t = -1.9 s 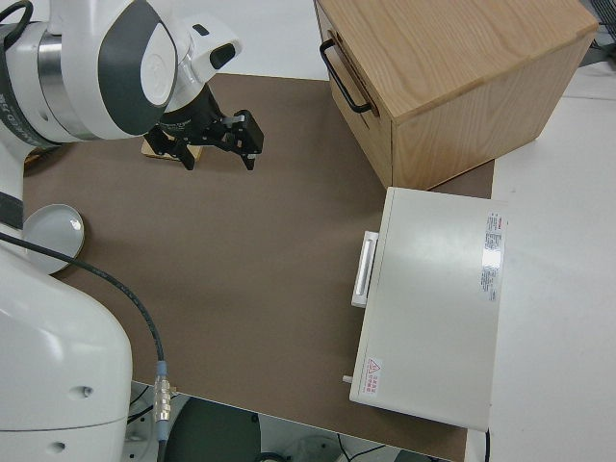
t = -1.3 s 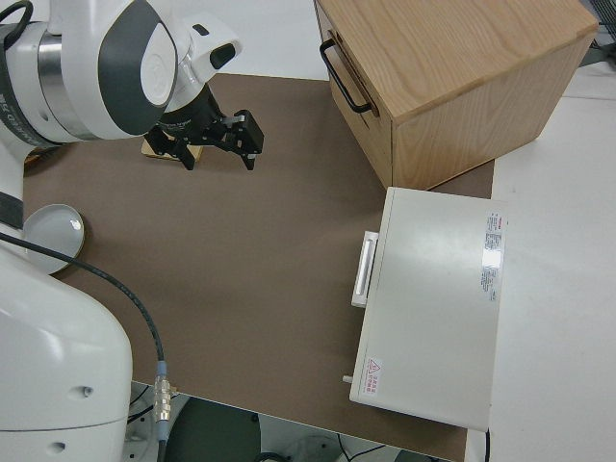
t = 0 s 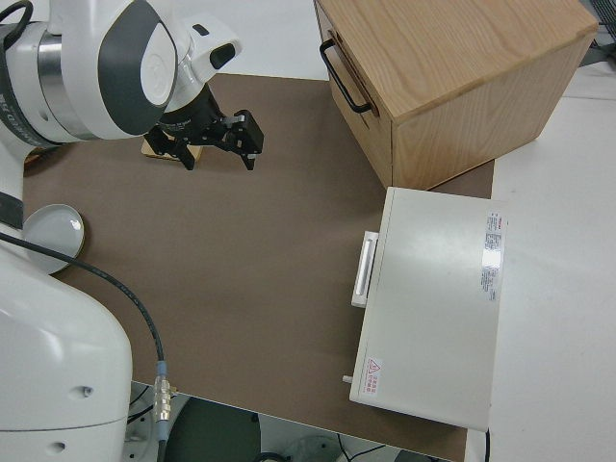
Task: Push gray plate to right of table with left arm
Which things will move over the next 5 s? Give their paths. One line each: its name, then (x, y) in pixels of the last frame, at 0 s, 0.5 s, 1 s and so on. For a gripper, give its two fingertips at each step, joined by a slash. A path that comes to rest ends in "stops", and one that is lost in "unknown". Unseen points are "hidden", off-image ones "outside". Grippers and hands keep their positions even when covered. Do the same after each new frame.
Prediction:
gray plate: (50, 240) (50, 240) (50, 240) (51, 240) (52, 240) (63, 240) (95, 242) (128, 244) (158, 246) (183, 247) (202, 253)
left gripper: (13, 225)/(6, 241) (18, 228)/(12, 241) (22, 231)/(18, 241) (25, 232)/(21, 240) (28, 233)/(24, 240) (40, 235)/(36, 241) (71, 238)/(68, 244) (103, 241)/(100, 247) (131, 243)/(128, 249) (155, 245)/(153, 251) (173, 247)/(171, 257)

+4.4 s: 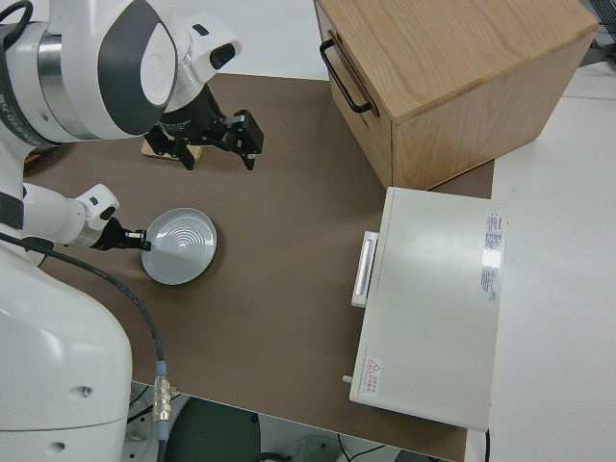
gray plate: (179, 246) (198, 252) (217, 257) (232, 261) stops
left gripper: (151, 244)/(149, 250) (169, 246)/(167, 256) (188, 248)/(185, 262) (200, 249)/(195, 265) (190, 245)/(173, 255) (179, 241)/(151, 246) (160, 233)/(123, 234) (116, 214)/(80, 214) (72, 195)/(38, 195) (66, 192)/(30, 192) (58, 190)/(23, 189)

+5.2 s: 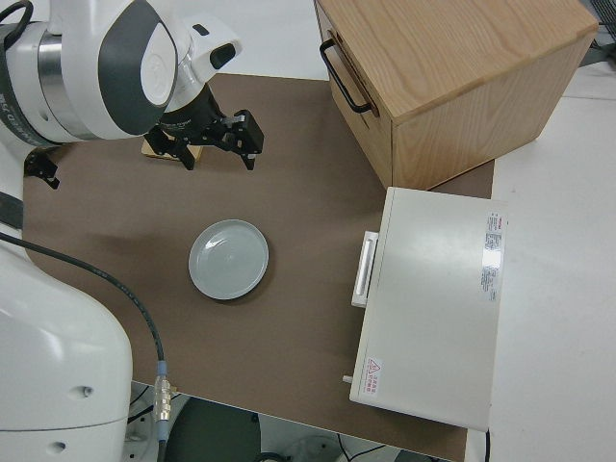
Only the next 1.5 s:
left gripper: (55, 189)/(19, 188) (35, 185)/(9, 183) (17, 181)/(0, 179) outside

